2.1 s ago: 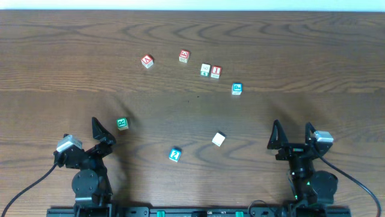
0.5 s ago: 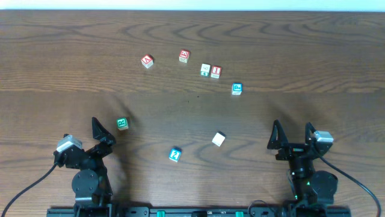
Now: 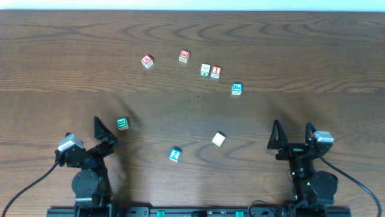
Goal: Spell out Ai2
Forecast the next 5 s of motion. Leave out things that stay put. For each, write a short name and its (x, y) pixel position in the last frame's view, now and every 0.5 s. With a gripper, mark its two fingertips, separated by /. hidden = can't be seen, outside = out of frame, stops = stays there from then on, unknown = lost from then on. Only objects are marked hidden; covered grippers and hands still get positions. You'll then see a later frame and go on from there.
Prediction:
left gripper: (68, 133)/(96, 117) (56, 121)/(96, 113) (76, 91)/(110, 89) (96, 60)/(125, 65) (101, 70)/(141, 56) (123, 69)/(154, 47) (135, 72)/(158, 45) (140, 74)/(162, 48) (140, 72)/(162, 46) (142, 73)/(162, 50) (143, 71)/(160, 53)
right gripper: (277, 120)/(309, 122) (290, 116)/(327, 118) (288, 99)/(329, 108) (285, 83)/(331, 99) (273, 77)/(319, 92) (270, 75)/(314, 92) (262, 78)/(308, 93) stops

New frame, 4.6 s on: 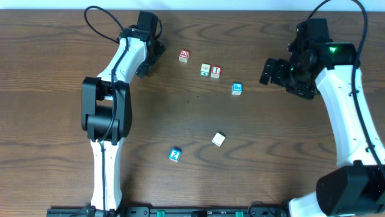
left gripper: (142, 74)/(162, 51) (144, 70)/(159, 54) (143, 63)/(157, 52) (153, 62)/(167, 57) (165, 68)/(179, 70) (165, 78)/(183, 80) (161, 87)/(182, 88) (149, 101)/(175, 110) (142, 129)/(166, 138) (165, 121)/(183, 119) (160, 114)/(176, 106)
right gripper: (262, 80)/(309, 94) (262, 80)/(309, 94) (262, 80)/(309, 94) (262, 80)/(309, 94) (263, 81)/(310, 94) (263, 83)/(310, 96) (263, 84)/(311, 97) (265, 86)/(314, 97) (269, 86)/(319, 97) stops

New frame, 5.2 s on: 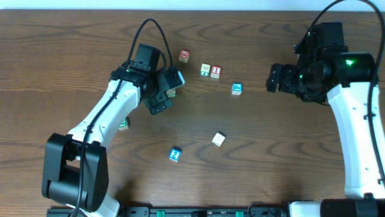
red letter A block: (171, 91) (171, 91) (171, 91) (171, 91) (171, 91) hidden hidden (151, 83) (154, 83) (161, 84) hidden
left gripper: (153, 111)/(170, 103) (155, 111)/(171, 105) (158, 103)/(173, 98) (160, 102)/(174, 96) (160, 101)/(174, 95) (159, 98)/(170, 90) (167, 100)/(179, 101) (174, 101)/(185, 104) (180, 105)/(191, 107) (187, 108)/(197, 110) (178, 93)/(194, 95)

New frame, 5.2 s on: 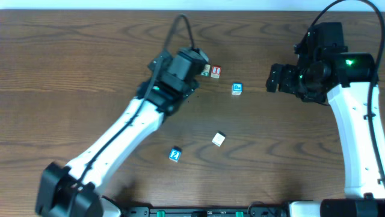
left gripper: (174, 87)/(192, 90) (138, 83)/(161, 92) (142, 83)/(163, 94) (146, 83)/(165, 95) (152, 84)/(167, 96) (152, 80)/(166, 92) (152, 80)/(166, 92) (154, 80)/(167, 91) (155, 81)/(167, 91) (156, 81)/(167, 90) (164, 88)/(177, 93)

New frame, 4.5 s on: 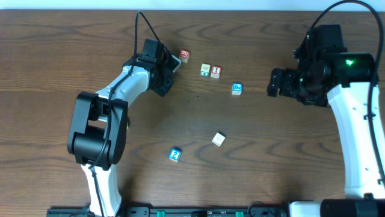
left gripper: (156, 81)/(167, 90) (165, 88)/(177, 93) (173, 95)/(187, 97) (176, 98)/(191, 99) (174, 99)/(192, 100) (169, 93)/(196, 93) (137, 92)/(172, 93) (101, 100)/(152, 103) (90, 102)/(149, 106) stops
right gripper: (270, 90)/(321, 99) (270, 91)/(321, 100) (270, 91)/(321, 100) (270, 91)/(321, 100) (270, 91)/(321, 100) (270, 91)/(321, 100) (266, 86)/(315, 98) (252, 69)/(299, 83) (232, 61)/(274, 71) (220, 65)/(256, 72) (212, 72)/(242, 75)

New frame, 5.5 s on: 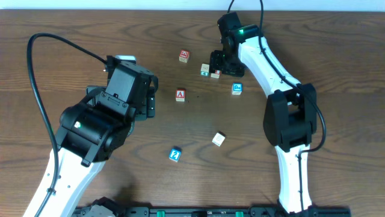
left gripper: (92, 101)/(150, 105) (92, 101)/(150, 105) (92, 101)/(150, 105) (92, 101)/(150, 105) (92, 101)/(150, 105) (92, 101)/(150, 105) (92, 103)/(150, 107) (86, 109)/(146, 114) (59, 131)/(128, 135) stops
right gripper: (212, 70)/(240, 74) (209, 68)/(236, 71) (209, 69)/(236, 72) (211, 69)/(237, 71) (211, 72)/(236, 74) (212, 73)/(231, 74) (217, 70)/(232, 71) (224, 68)/(241, 70) (238, 78)/(256, 80) (233, 113)/(248, 114) (211, 108)/(225, 110)

